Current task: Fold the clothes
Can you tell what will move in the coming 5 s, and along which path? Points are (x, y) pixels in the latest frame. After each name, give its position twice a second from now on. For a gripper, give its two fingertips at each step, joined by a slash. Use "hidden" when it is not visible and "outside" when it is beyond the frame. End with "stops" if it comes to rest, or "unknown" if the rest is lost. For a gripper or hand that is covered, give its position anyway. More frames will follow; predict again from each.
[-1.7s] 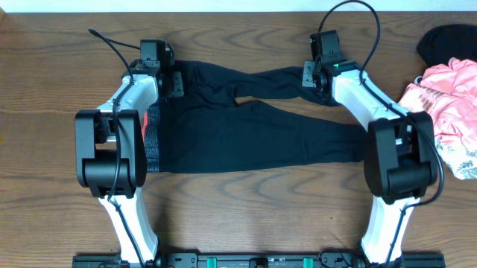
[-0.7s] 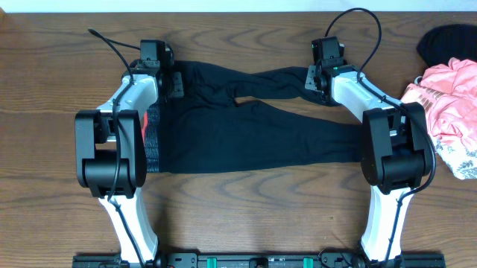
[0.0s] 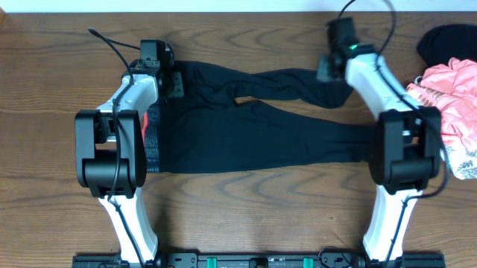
dark leggings with red-edged waistband: (254, 121) (256, 119) (259, 117) (259, 116) (259, 115) stops
robot's left gripper: (170, 81)/(184, 80) (170, 81)/(184, 80) (170, 82)/(184, 80) (169, 81)/(186, 79) (170, 74)/(188, 73) (174, 75)/(191, 73) (177, 66)/(195, 65) (182, 57)/(200, 57) (188, 66)/(205, 66) (188, 57)/(206, 57) (182, 66)/(207, 66)
robot's right gripper: (338, 71)/(338, 71) (392, 53)/(392, 53) (403, 46)/(403, 46) (400, 38)/(415, 44) (371, 80)/(375, 81) (294, 108)/(297, 108) (272, 129)/(275, 128) (263, 149)/(266, 148) (262, 164)/(264, 163) (253, 175)/(254, 175) (255, 165)/(258, 164)

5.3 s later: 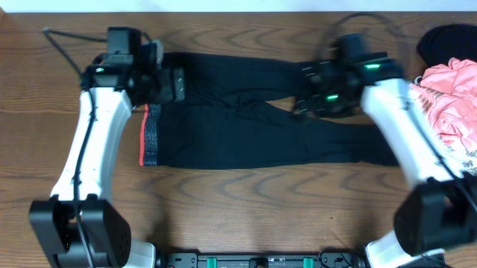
robot's left gripper: (157, 80)/(191, 77) (136, 135)/(168, 123) (140, 142)/(171, 131) (141, 148)/(172, 137) (142, 149)/(172, 139) (144, 156)/(174, 145) (146, 158)/(176, 146) (148, 150)/(175, 136) (161, 148)/(169, 143) (167, 150)/(168, 149) (167, 150)/(167, 150)
robot's right gripper: (290, 116)/(321, 112) (374, 114)/(406, 130) (408, 138)/(436, 162) (401, 149)/(427, 172) (403, 146)/(429, 168) (396, 149)/(417, 168) (396, 148)/(412, 164) (394, 150)/(408, 165) (395, 157)/(403, 164) (395, 157)/(403, 164) (399, 160)/(399, 160)

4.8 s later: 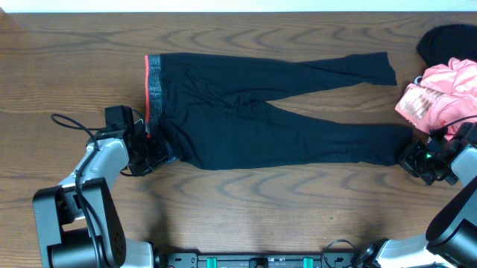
dark leggings with red-edged waistband: (260, 112) (260, 112) (256, 115) (252, 117) (250, 119) (249, 121) (247, 118) (247, 113) (241, 110) stops
robot's left gripper: (167, 150)/(168, 149) (160, 139)/(161, 139) (154, 134)/(154, 133) (121, 138)/(122, 137) (118, 141)/(119, 140) (105, 149)/(105, 148) (85, 123)/(86, 123) (89, 102)/(89, 102) (113, 82)/(114, 82) (116, 84)/(117, 84) (117, 93)/(118, 92)
robot's right gripper: (399, 160)/(399, 160) (394, 154)/(394, 154) (410, 142)/(410, 142) (421, 152)/(421, 152) (427, 159)/(427, 159) (435, 156)/(435, 156) (434, 158)/(434, 158) (436, 120)/(436, 120) (408, 80)/(408, 80) (388, 76)/(388, 76) (382, 67)/(382, 67)

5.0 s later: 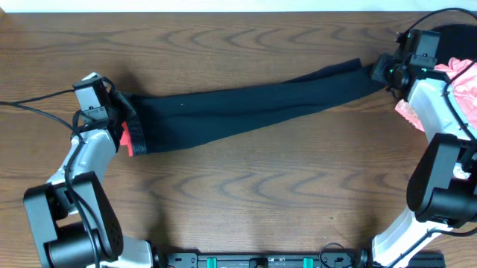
dark leggings with red-edged waistband: (238, 110) (238, 111) (237, 111) (237, 111) (237, 111) (236, 111) (235, 111) (235, 111) (235, 111) (235, 111) (261, 113)
robot's left gripper: (117, 93)/(118, 92) (117, 99)/(117, 98) (105, 104)/(123, 94) (107, 88)/(127, 80) (134, 96)/(143, 93) (139, 102)/(148, 100) (161, 97)/(170, 96) (168, 102)/(177, 101) (168, 103)/(178, 103) (168, 107)/(178, 106) (169, 110)/(178, 109)
robot's right gripper: (382, 67)/(382, 67) (361, 57)/(388, 68) (350, 68)/(379, 77) (367, 76)/(393, 90) (366, 86)/(385, 96) (361, 91)/(384, 107) (357, 84)/(379, 99) (352, 74)/(370, 89) (347, 77)/(361, 89) (350, 89)/(357, 94) (356, 96)/(356, 96)

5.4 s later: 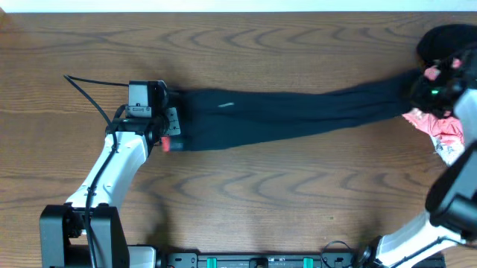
dark leggings with red-edged waistband: (282, 115) (309, 120) (300, 118) (285, 116) (281, 119) (277, 122) stops
robot's right gripper: (412, 97)/(412, 97) (449, 113)/(449, 113) (409, 87)/(409, 87) (328, 92)/(328, 92) (297, 117)/(297, 117) (279, 134)/(304, 123) (292, 129)/(297, 127) (268, 129)/(290, 120) (258, 140)/(289, 132) (265, 136)/(290, 131) (279, 130)/(279, 130)

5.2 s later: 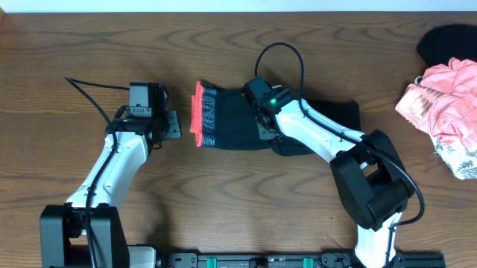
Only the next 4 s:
robot's left gripper: (169, 115)/(178, 114) (169, 115)/(178, 114) (169, 115)/(178, 114) (169, 115)/(178, 114) (169, 115)/(178, 114) (168, 115)/(178, 114) (168, 115)/(179, 114) (163, 110)/(188, 107) (182, 106)/(206, 103)
robot's right gripper: (281, 128)/(281, 128) (284, 91)/(284, 91) (280, 99)/(280, 99) (273, 105)/(273, 105) (269, 111)/(281, 109) (286, 101)/(291, 101) (314, 102)/(319, 103) (313, 125)/(317, 126) (311, 125)/(315, 125)

